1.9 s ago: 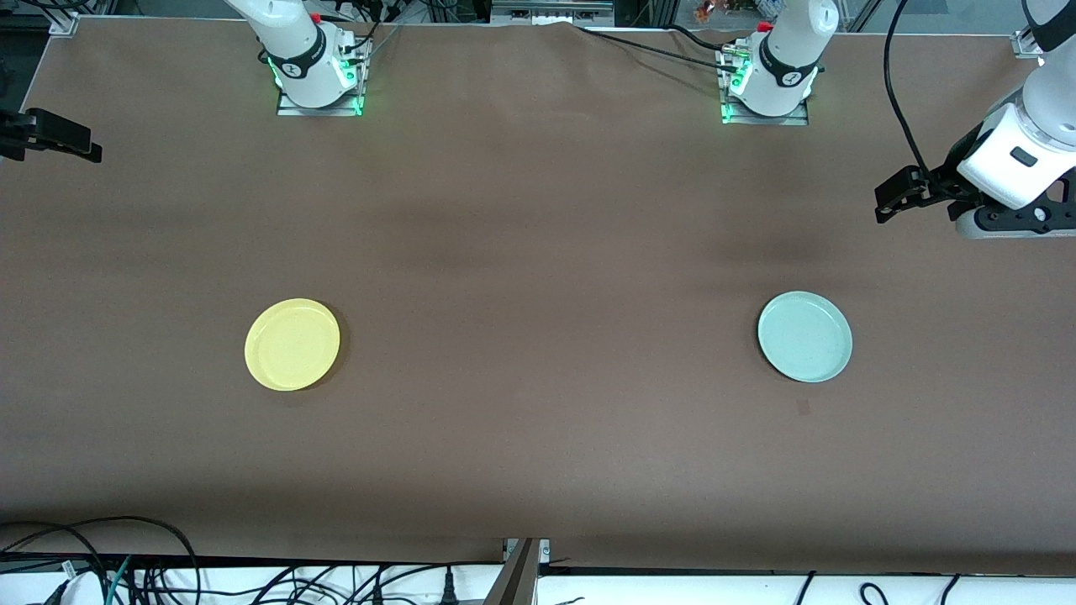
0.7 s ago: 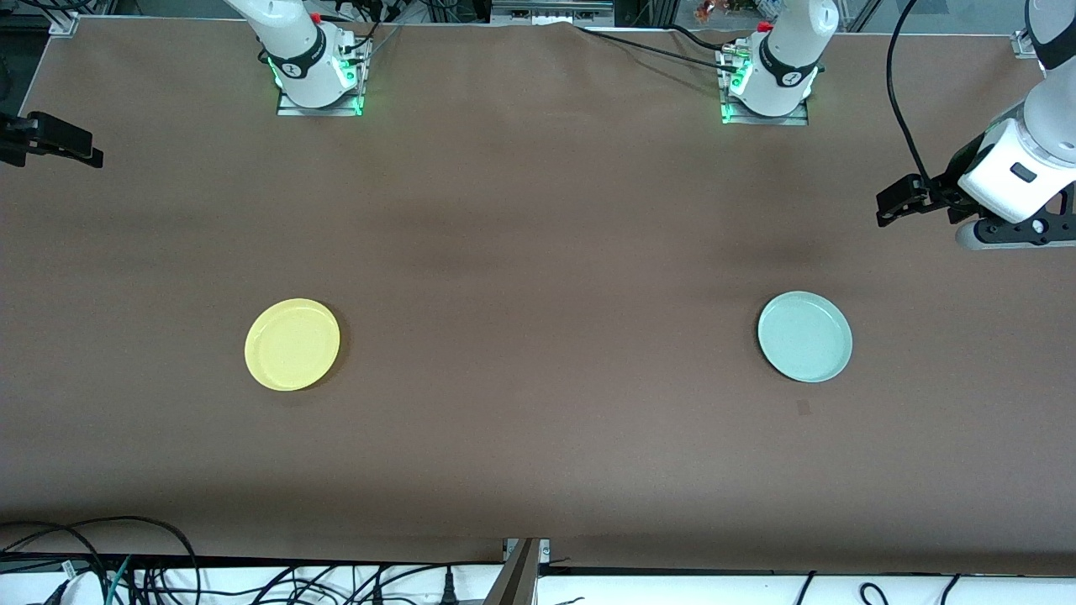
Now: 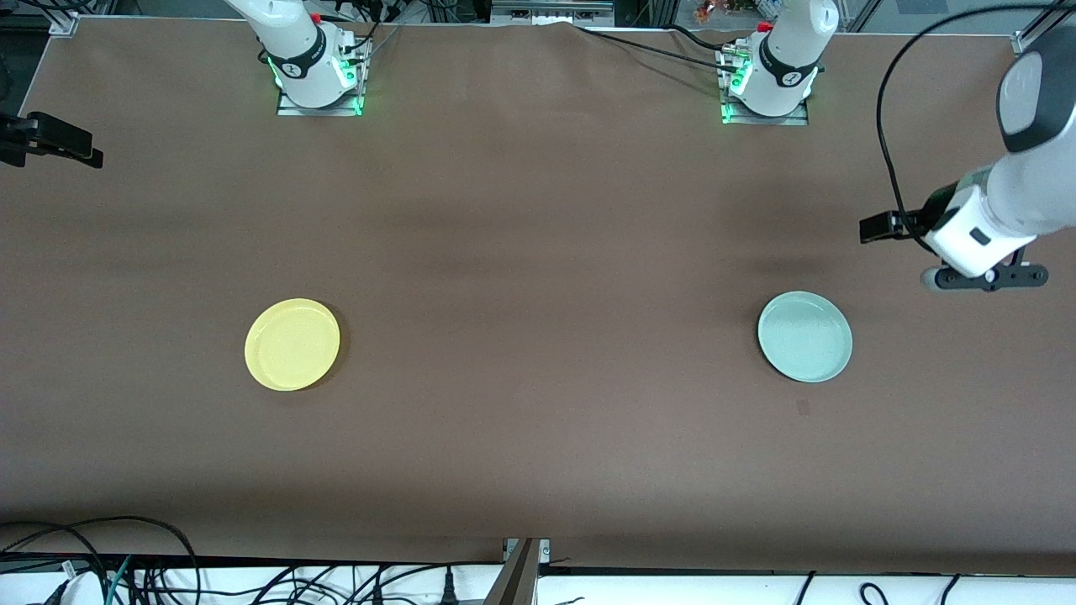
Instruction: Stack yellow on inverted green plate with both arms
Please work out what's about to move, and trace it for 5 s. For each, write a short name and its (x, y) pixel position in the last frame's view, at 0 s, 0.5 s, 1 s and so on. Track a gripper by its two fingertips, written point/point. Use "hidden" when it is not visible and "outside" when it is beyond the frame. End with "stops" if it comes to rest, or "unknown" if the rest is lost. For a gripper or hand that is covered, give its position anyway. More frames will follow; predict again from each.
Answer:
pale green plate: (805, 336) (805, 336) (805, 336) (805, 336) (805, 336) (810, 335) (813, 327) (784, 306) (739, 280) (715, 257) (683, 248)
robot's left gripper: (865, 238)/(924, 236) (868, 300)/(917, 307) (842, 330)/(886, 340) (833, 341)/(875, 355) (841, 344)/(864, 353) (849, 349)/(851, 350) (856, 347)/(858, 348) (842, 328)/(844, 329) (769, 299)/(771, 300) (738, 261)/(740, 262) (694, 239)/(694, 239)
robot's right gripper: (26, 159)/(97, 161) (25, 160)/(96, 162) (23, 164)/(95, 165) (24, 164)/(95, 166) (26, 166)/(97, 168) (26, 166)/(97, 168) (26, 167)/(97, 168) (23, 169)/(94, 171) (21, 172)/(92, 175) (23, 181)/(92, 185) (26, 193)/(93, 198)

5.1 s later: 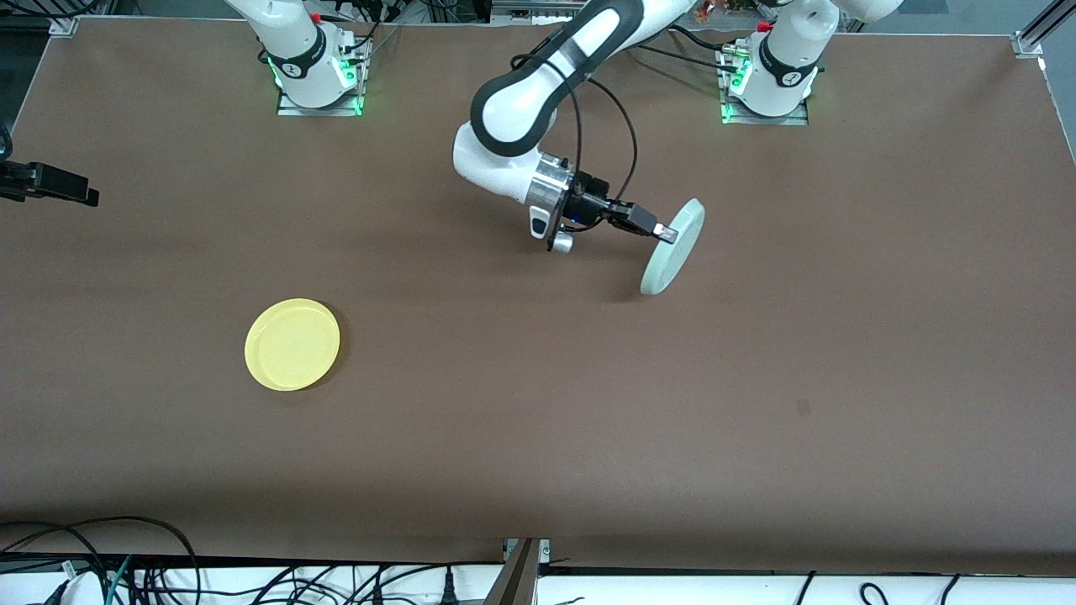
pale green plate: (672, 247) (644, 253) (619, 258) (598, 261) (589, 261) (576, 254) (563, 255) stops
robot's left gripper: (677, 238)/(677, 238) (642, 236)/(642, 236) (624, 236)/(624, 236) (606, 235)/(607, 235) (596, 237)/(597, 236) (569, 236)/(578, 227) (518, 224)/(544, 222) (520, 260)/(564, 264) (612, 300)/(665, 301) (774, 311)/(837, 313) (875, 257)/(948, 260)
robot's right gripper: (27, 194)/(94, 199) (30, 196)/(96, 201) (30, 199)/(97, 204) (30, 200)/(96, 205) (29, 200)/(96, 205) (23, 201)/(89, 207) (33, 220)/(96, 225) (95, 274)/(144, 279) (143, 305)/(188, 311) (179, 318)/(220, 324) (201, 326)/(238, 334)

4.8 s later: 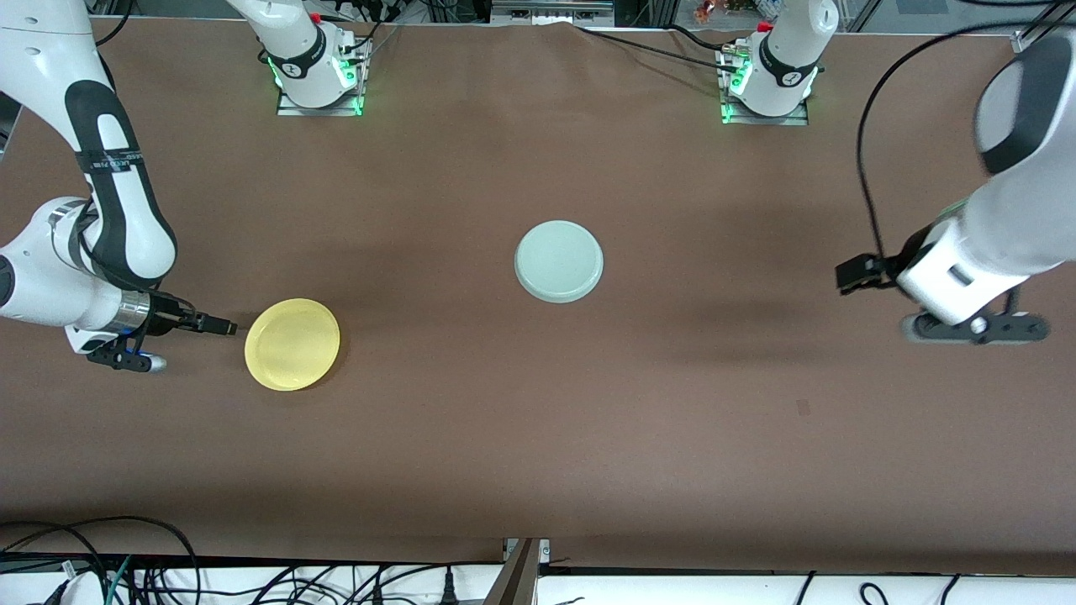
yellow plate: (293, 344) (293, 344) (293, 344) (294, 345) (301, 347) (348, 336) (455, 314) (555, 270) (557, 261) (557, 255) (558, 249)
robot's left gripper: (843, 287)/(911, 288) (912, 248)/(987, 249) (931, 224)/(1003, 222) (910, 201)/(977, 202) stops
robot's right gripper: (194, 321)/(232, 329) (218, 328)/(253, 336) (228, 329)/(262, 338) (242, 332)/(262, 337) (253, 337)/(254, 337) (294, 334)/(295, 334) (411, 309)/(412, 309) (511, 264)/(512, 264) (514, 255)/(515, 255) (518, 246)/(519, 246) (516, 242)/(517, 242)

